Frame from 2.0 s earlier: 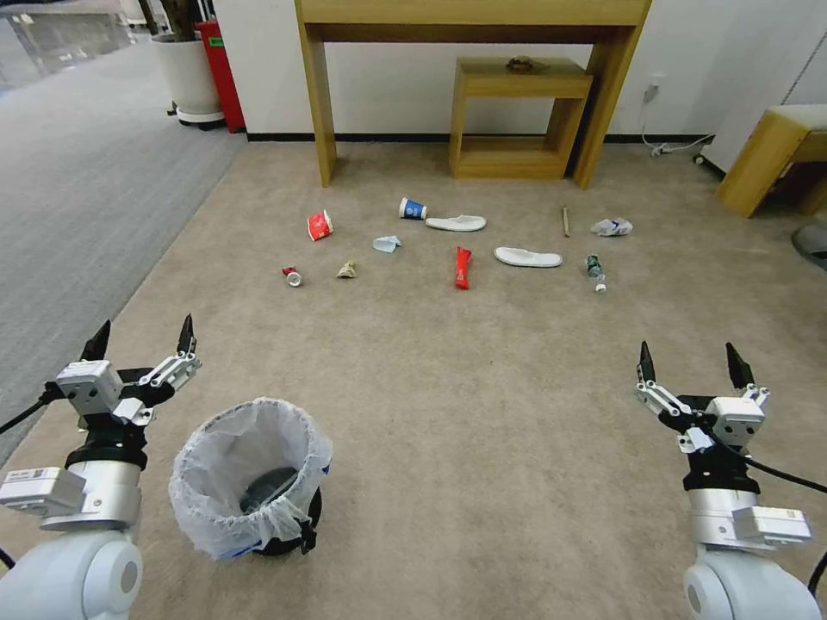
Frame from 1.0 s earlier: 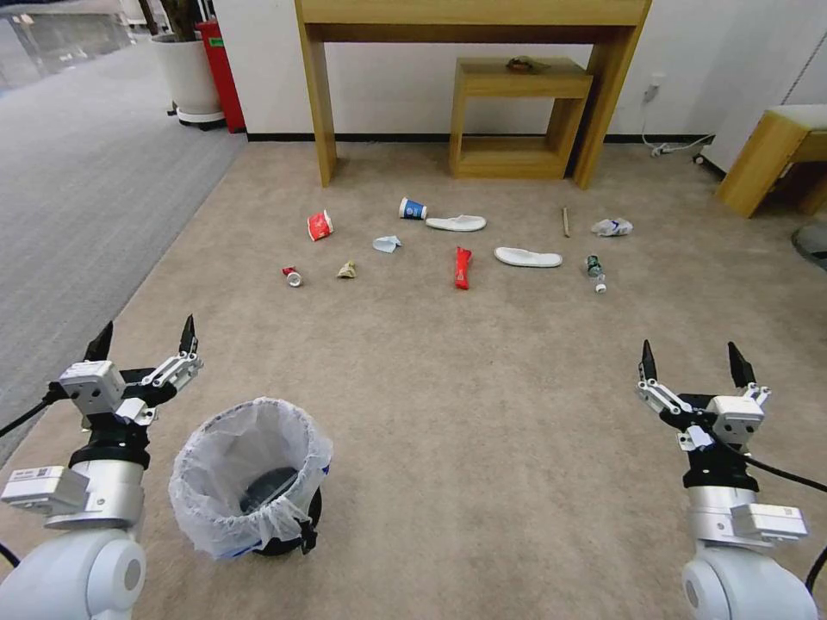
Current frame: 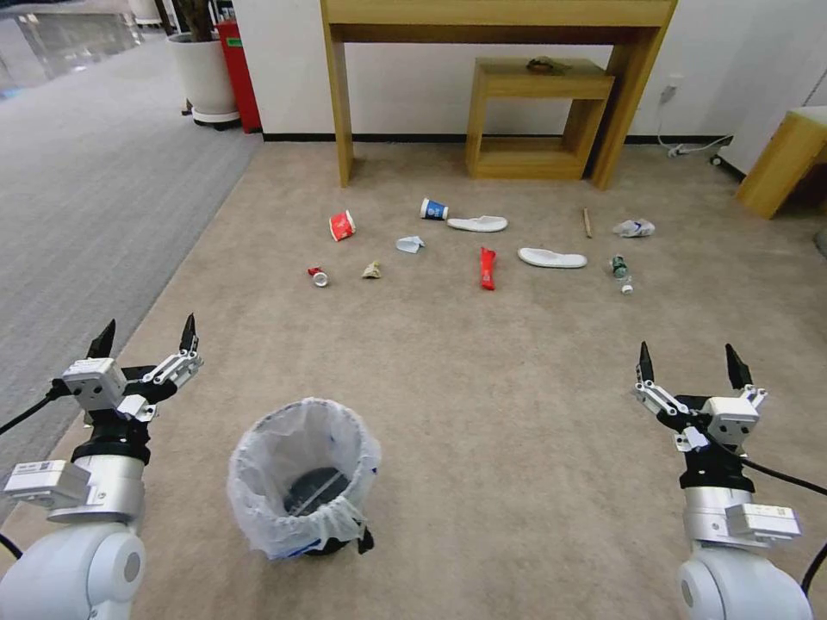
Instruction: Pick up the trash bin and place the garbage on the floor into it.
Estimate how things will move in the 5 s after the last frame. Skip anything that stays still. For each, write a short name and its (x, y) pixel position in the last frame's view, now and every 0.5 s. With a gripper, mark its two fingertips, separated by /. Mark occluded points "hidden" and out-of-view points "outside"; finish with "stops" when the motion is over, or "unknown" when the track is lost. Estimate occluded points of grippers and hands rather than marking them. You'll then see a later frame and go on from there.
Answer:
black trash bin with white liner: (305, 478) (328, 478) (328, 478) (328, 478) (328, 478) (328, 478) (337, 473) (340, 474) (330, 476) (319, 465) (294, 411)
robot's left gripper: (117, 328)/(195, 321) (142, 330)/(218, 328) (256, 383)/(314, 383) (263, 448)/(317, 442) (243, 460)/(296, 451) (243, 462)/(294, 452) (257, 459)/(306, 449) (265, 460)/(303, 453) (266, 470)/(279, 469) (272, 468)/(272, 468) (241, 407)/(241, 407)

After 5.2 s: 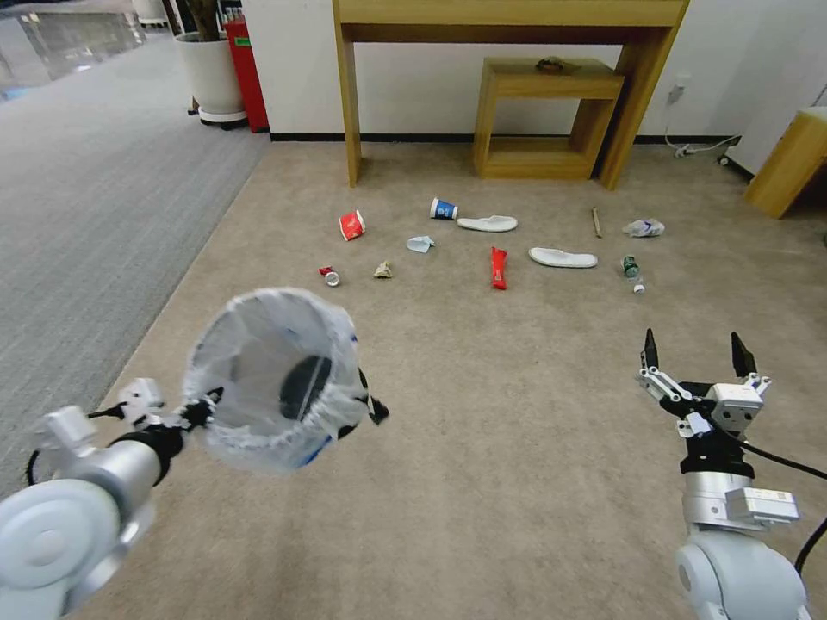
black trash bin with white liner: (279, 380) (216, 360) (182, 364) (189, 365) (195, 365) (199, 366) (198, 366) (196, 366) stops
crushed red soda can: (329, 275) (329, 275) (329, 275) (329, 281) (329, 286) (326, 297) (322, 316) (317, 338) (313, 362) (322, 379) (361, 389)
yellow snack wrapper: (384, 270) (384, 270) (384, 270) (384, 275) (384, 280) (383, 290) (382, 309) (382, 330) (380, 353) (392, 369) (431, 378)
robot's left gripper: (226, 394)/(226, 394) (177, 387)/(177, 386) (123, 391)/(123, 391) (131, 393)/(131, 393) (135, 392)/(135, 392) (139, 390)/(139, 390) (139, 390)/(139, 390) (138, 391)/(138, 391) (137, 392)/(137, 391) stops

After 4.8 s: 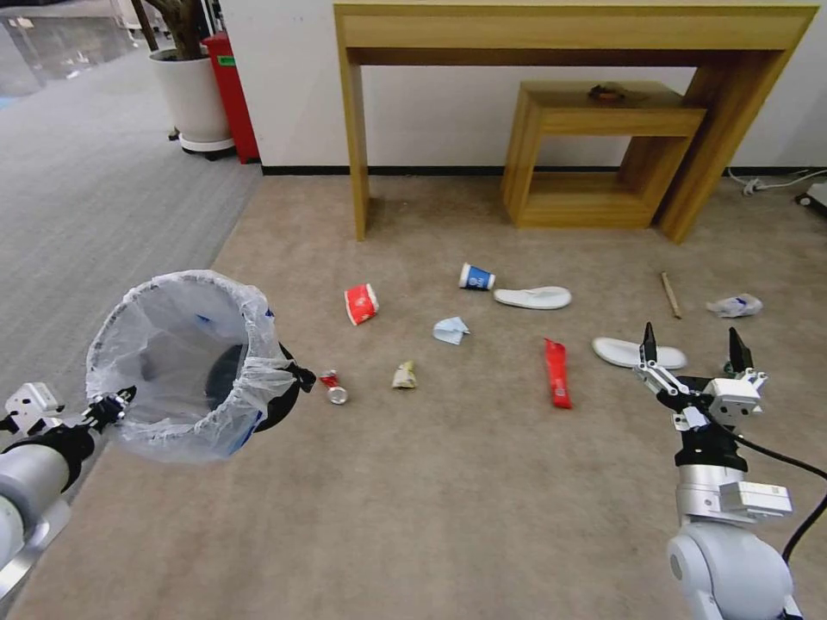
black trash bin with white liner: (193, 366) (191, 366) (196, 369) (202, 369) (202, 369) (203, 368) (203, 371) (211, 378) (220, 385) stops
crushed red soda can: (333, 386) (398, 398) (440, 431) (436, 486) (437, 495) (438, 505) stops
yellow snack wrapper: (404, 376) (469, 386) (514, 418) (519, 469) (521, 478) (523, 487) stops
robot's left gripper: (134, 391)/(134, 391) (134, 392)/(134, 392) (139, 392)/(139, 392) (143, 393)/(143, 393) (141, 393)/(142, 392) (143, 391)/(143, 391) (141, 392)/(141, 392) (153, 400)/(153, 400) (161, 405)/(161, 405) stops
robot's right gripper: (733, 332)/(649, 327) (732, 331)/(648, 326) (730, 333)/(647, 327) (728, 335)/(645, 329) (695, 339)/(618, 337) (559, 404)/(510, 421) (499, 460)/(467, 495) (481, 473)/(449, 506) (467, 485)/(431, 510) (462, 490)/(425, 511) (450, 500)/(422, 516)

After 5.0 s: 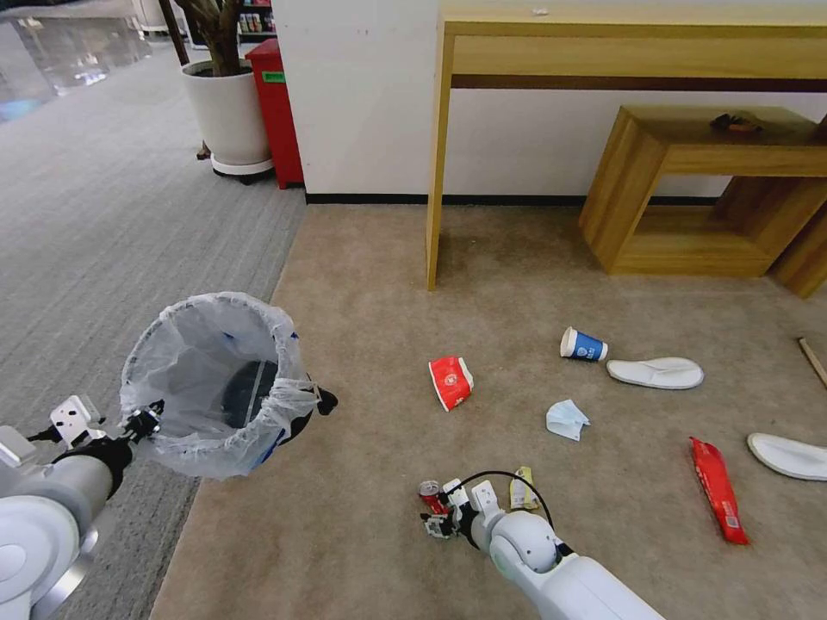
black trash bin with white liner: (222, 386) (225, 386) (226, 386) (242, 399) (309, 437) (339, 448) (339, 440) (333, 440) (331, 439) (315, 422) (300, 406)
crushed red soda can: (438, 506) (430, 502) (443, 499) (446, 419) (386, 304) (298, 350) (309, 371) (360, 428) (346, 469) (335, 452) (323, 435)
robot's left gripper: (162, 405)/(162, 405) (164, 406)/(164, 405) (164, 405)/(165, 405) (186, 413)/(186, 413) (238, 429)/(238, 429) (283, 438)/(283, 438) (282, 434)/(282, 433) (277, 433)/(277, 433) (272, 431)/(272, 431) (250, 418)/(250, 418) (241, 405)/(241, 405)
robot's right gripper: (450, 500)/(422, 516) (443, 508)/(434, 514) (451, 508)/(447, 510) (449, 413)/(445, 415) (406, 318)/(402, 321) (300, 355)/(297, 361) (313, 375)/(309, 382) (332, 356)/(309, 394) (360, 330)/(325, 386) (488, 310)/(438, 333) (559, 415)/(507, 420)

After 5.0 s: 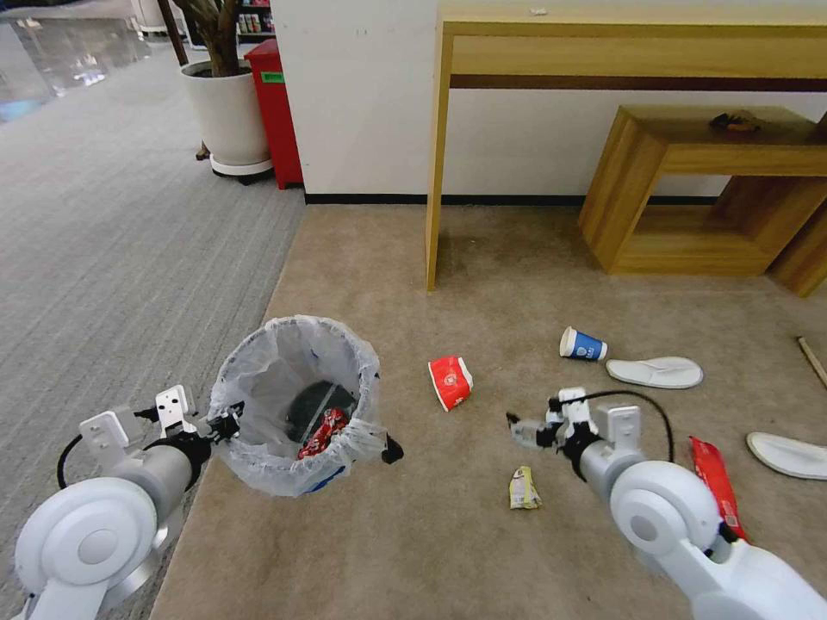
black trash bin with white liner: (300, 406) (299, 403) (299, 401) (295, 401) (296, 402) (297, 403) (299, 403) (300, 403) (300, 403) (309, 420) (326, 434)
crushed red soda can: (323, 435) (323, 433) (323, 431) (320, 431) (320, 431) (322, 431) (324, 431) (324, 431) (324, 431) (326, 449) (342, 464)
yellow snack wrapper: (523, 488) (523, 488) (523, 488) (523, 488) (522, 489) (520, 489) (522, 488) (526, 488) (527, 484) (486, 374) (422, 328)
robot's left gripper: (241, 405)/(241, 405) (240, 402)/(240, 402) (239, 402)/(240, 402) (235, 403)/(235, 403) (236, 404)/(236, 404) (239, 404)/(239, 404) (240, 404)/(240, 404) (241, 404)/(241, 404) (240, 404)/(241, 404) (252, 418)/(252, 418) (271, 430)/(271, 430)
robot's right gripper: (559, 415)/(507, 420) (538, 471)/(490, 475) (538, 481)/(493, 484) (544, 479)/(500, 481) (531, 484)/(501, 486) (524, 486)/(509, 488) (531, 485)/(522, 486) (532, 486)/(530, 486) (531, 475)/(531, 475) (494, 363)/(494, 363) (429, 321)/(429, 321)

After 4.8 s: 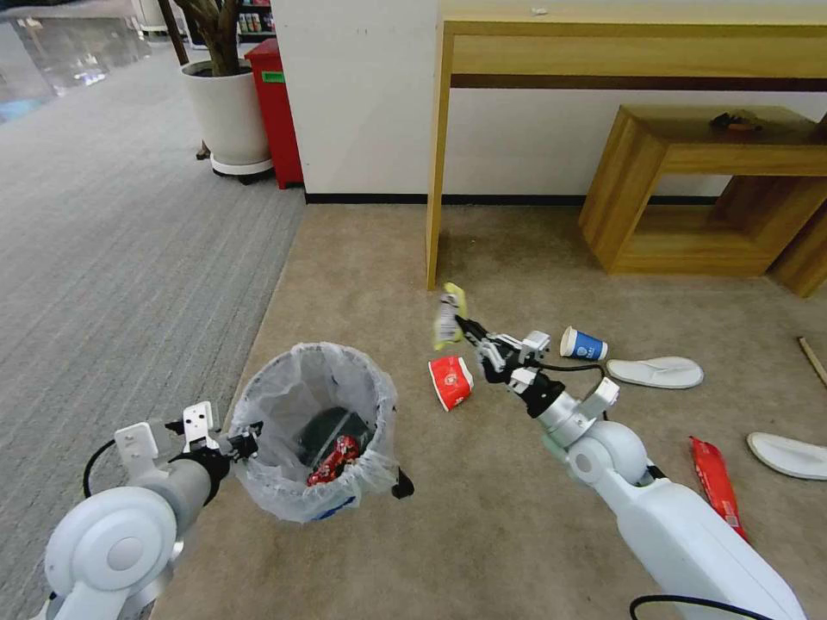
black trash bin with white liner: (318, 433) (339, 437) (355, 429) (360, 435) (357, 437) (325, 425) (294, 413) (284, 407) stops
crushed red soda can: (333, 462) (354, 468) (375, 459) (379, 466) (371, 470) (341, 457) (311, 444) (300, 439) stops
yellow snack wrapper: (450, 316) (380, 346) (362, 371) (371, 406) (382, 456) (351, 442) (320, 429) (310, 423) stops
robot's left gripper: (259, 424)/(259, 424) (282, 430)/(282, 430) (299, 423)/(299, 423) (305, 426)/(305, 426) (300, 428)/(300, 428) (249, 417)/(249, 417) (221, 409)/(222, 409) (223, 407)/(224, 407) stops
robot's right gripper: (462, 320)/(462, 320) (390, 345)/(390, 345) (369, 369)/(369, 369) (377, 352)/(369, 366) (395, 333)/(370, 373) (488, 284)/(443, 300) (619, 291)/(561, 292) (635, 315)/(578, 312) (626, 318)/(569, 315) (621, 317)/(565, 315) (593, 335)/(540, 338)

